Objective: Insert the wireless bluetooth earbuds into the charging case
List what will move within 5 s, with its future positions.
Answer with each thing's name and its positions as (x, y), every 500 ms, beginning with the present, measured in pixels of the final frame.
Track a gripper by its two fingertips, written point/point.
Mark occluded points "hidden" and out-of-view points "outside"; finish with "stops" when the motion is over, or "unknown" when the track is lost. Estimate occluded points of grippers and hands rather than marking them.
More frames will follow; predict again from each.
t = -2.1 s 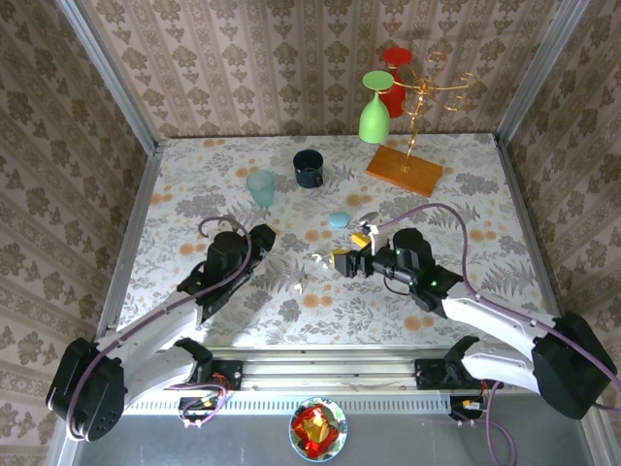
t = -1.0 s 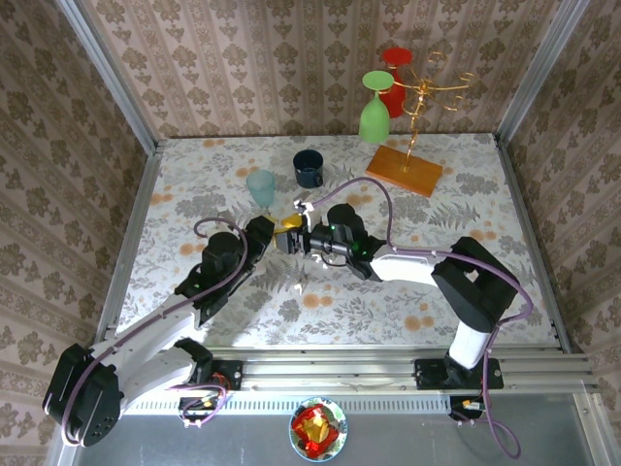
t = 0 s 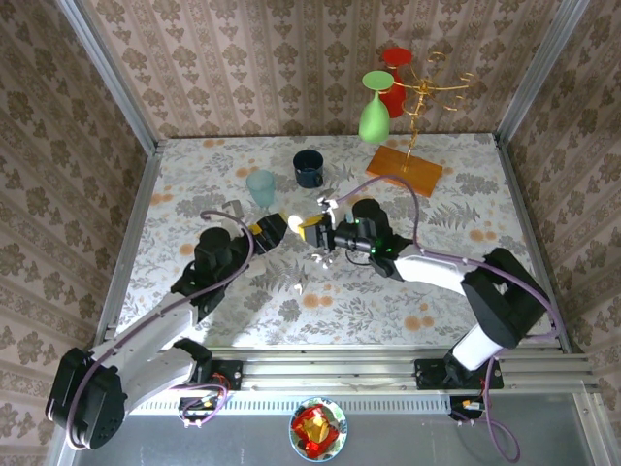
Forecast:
white charging case: (296, 224) (332, 231) (328, 254) (325, 258) (324, 257) (324, 253) (316, 245) (317, 248) (317, 246) stops
robot's left gripper: (262, 224)/(283, 215) (296, 228)/(311, 249) (324, 254)/(324, 271) (327, 261)/(326, 267) (327, 258)/(327, 264) (324, 256)/(324, 262) (317, 248)/(318, 253) (320, 252)/(320, 258) stops
robot's right gripper: (300, 226)/(303, 224) (336, 234)/(338, 231) (333, 258)/(333, 254) (331, 264)/(331, 260) (330, 245)/(336, 234) (329, 242)/(338, 227) (328, 244)/(338, 228) (321, 247)/(326, 237) (321, 244)/(322, 241) stops

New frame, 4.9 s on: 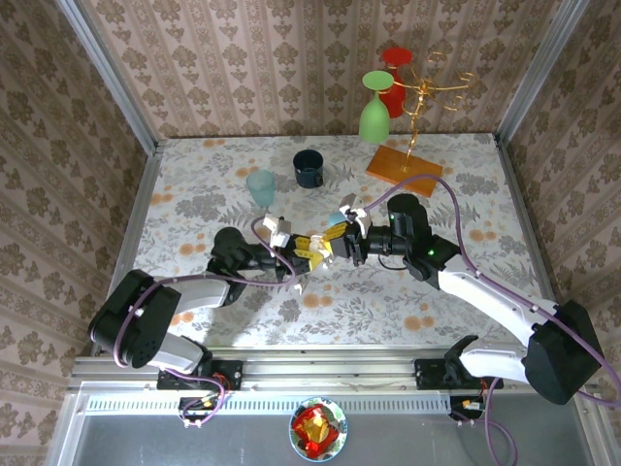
white charging case: (317, 243) (314, 238) (302, 228) (294, 224) (293, 225) (294, 226) (293, 225) (293, 226) (288, 223) stops
robot's left gripper: (322, 249)/(322, 256) (321, 247)/(322, 252) (302, 231)/(305, 236) (296, 227)/(299, 231) (294, 230)/(297, 234) (296, 231)/(299, 236) (295, 231)/(298, 235) (295, 231)/(298, 235) (293, 230)/(296, 234) (288, 228)/(291, 232) (288, 228)/(290, 232)
robot's right gripper: (323, 240)/(324, 237) (321, 241)/(330, 224) (341, 227)/(355, 222) (327, 245)/(342, 244) (312, 250)/(326, 249) (318, 257)/(331, 254) (330, 265)/(339, 263) (340, 265)/(348, 263) (338, 263)/(349, 259) (327, 260)/(335, 257) (336, 267)/(346, 263)

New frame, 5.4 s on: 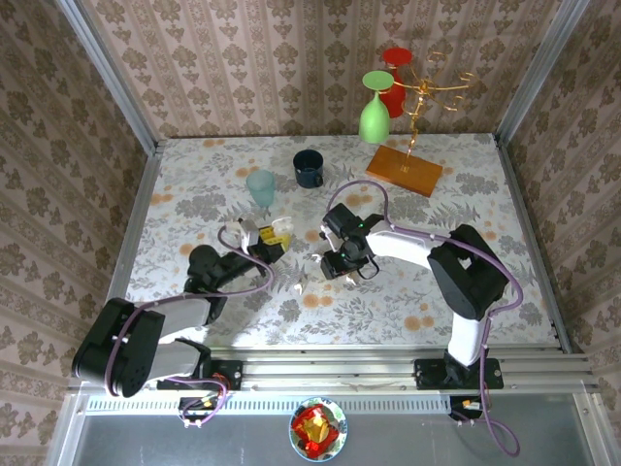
white charging case: (282, 226) (265, 225) (261, 235) (264, 237) (266, 238) (266, 238) (267, 239) (269, 238) (282, 235) (298, 232) (304, 229)
white earbud: hidden (337, 270) (337, 270) (337, 270) (337, 270) (337, 271) (337, 271) (338, 271) (329, 255) (318, 234) (310, 227)
robot's left gripper: (285, 231)/(288, 235) (265, 231)/(269, 234) (261, 237)/(265, 240) (265, 243)/(269, 247) (266, 244)/(270, 248) (266, 244)/(270, 248) (267, 244)/(271, 248) (269, 245)/(273, 249) (280, 238)/(284, 242) (300, 235)/(303, 240) (306, 232)/(308, 238)
robot's right gripper: (329, 272)/(341, 268) (326, 261)/(340, 253) (330, 269)/(341, 262) (330, 270)/(341, 263) (330, 271)/(341, 265) (332, 271)/(341, 266) (333, 268)/(341, 264) (336, 267)/(341, 264) (328, 236)/(333, 235) (320, 218)/(323, 216) (312, 225)/(314, 222)

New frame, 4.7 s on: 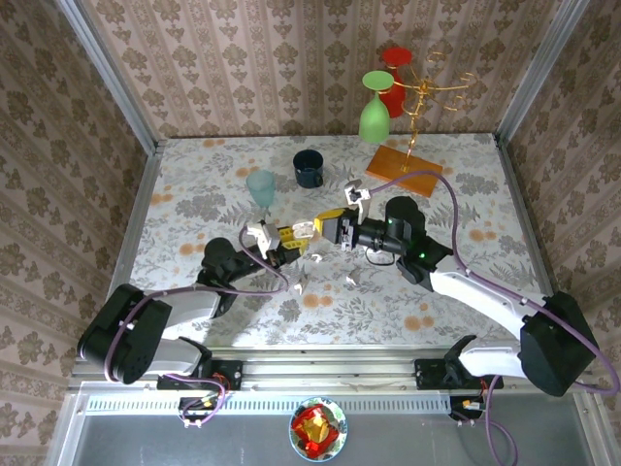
white charging case: (304, 230) (304, 229) (304, 229) (294, 230) (283, 230) (280, 232) (282, 236) (285, 239) (291, 241) (298, 242) (311, 236)
white earbud: (313, 226) (308, 227) (306, 228) (295, 229) (285, 231) (281, 233) (283, 237) (283, 240) hidden hidden hidden
white earbud: (350, 280) (350, 280) (350, 280) (350, 280) (350, 280) (351, 280) (351, 280) (351, 281) hidden hidden (319, 230)
robot's left gripper: (304, 234)/(307, 239) (306, 233)/(309, 238) (306, 233)/(309, 238) (306, 231)/(308, 236) (282, 229)/(286, 233) (281, 242)/(285, 246) (283, 244)/(286, 248) (284, 245)/(287, 249) (285, 246)/(288, 251) (299, 246)/(302, 251) (312, 241)/(314, 246)
robot's right gripper: (316, 220)/(318, 218) (311, 224)/(314, 222) (309, 225)/(311, 222) (312, 226)/(320, 220) (329, 233)/(345, 228) (341, 270)/(355, 266) (343, 278)/(355, 273) (347, 279)/(355, 276) (347, 275)/(352, 273) (335, 241)/(339, 240) (323, 225)/(326, 224)

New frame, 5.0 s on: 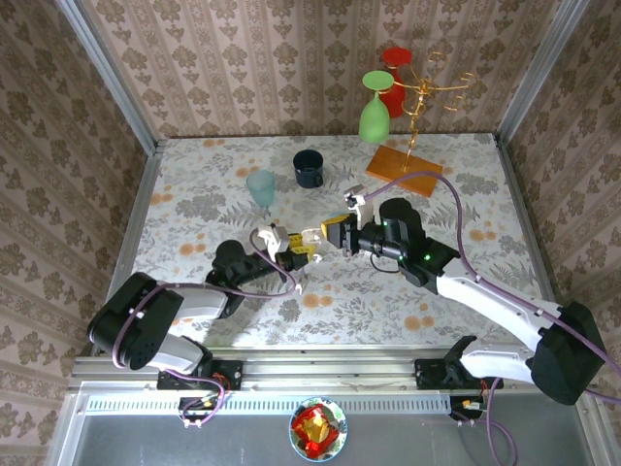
white charging case: (311, 236) (311, 236) (311, 236) (311, 236) (310, 235) (310, 235) (309, 238) (308, 245) (310, 254) (313, 259) (330, 239)
white earbud: (319, 230) (316, 231) (313, 233) (310, 234) (309, 234) (309, 235) (309, 239) (308, 242) hidden hidden hidden
robot's left gripper: (312, 241)/(315, 246) (313, 241)/(316, 246) (314, 241)/(316, 245) (314, 239)/(317, 243) (313, 238)/(316, 242) (313, 238)/(316, 242) (311, 243)/(313, 248) (307, 244)/(310, 249) (314, 259)/(315, 265) (316, 259)/(317, 265) (307, 239)/(315, 276)
robot's right gripper: (323, 225)/(326, 224) (313, 232)/(316, 230) (312, 234)/(314, 232) (311, 234)/(315, 231) (309, 236)/(315, 232) (316, 229)/(327, 222) (310, 217)/(326, 211) (312, 233)/(328, 225) (327, 261)/(336, 240) (320, 265)/(321, 254) (326, 253)/(328, 248)

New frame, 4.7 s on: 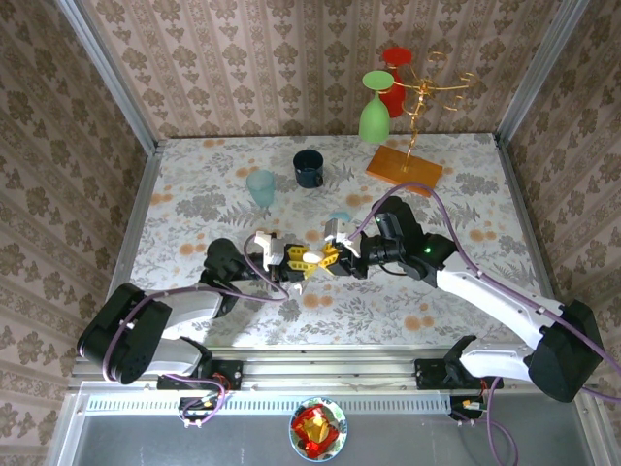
white charging case: (313, 257) (342, 227) (354, 258) (364, 263) (372, 266) stops
robot's left gripper: (316, 258)/(316, 265) (296, 235)/(309, 270) (288, 238)/(303, 272) (271, 238)/(290, 269) (251, 249)/(267, 278) (245, 261)/(258, 283) (254, 268)/(257, 275) (258, 255)/(261, 261) (256, 252)/(267, 273) (257, 252)/(268, 272) (260, 254)/(266, 264)
robot's right gripper: (320, 263)/(321, 256) (344, 235)/(348, 232) (355, 261)/(360, 261) (365, 265)/(381, 271) (367, 246)/(387, 249) (367, 249)/(387, 251) (368, 247)/(387, 250) (364, 245)/(382, 247) (358, 246)/(375, 248) stops

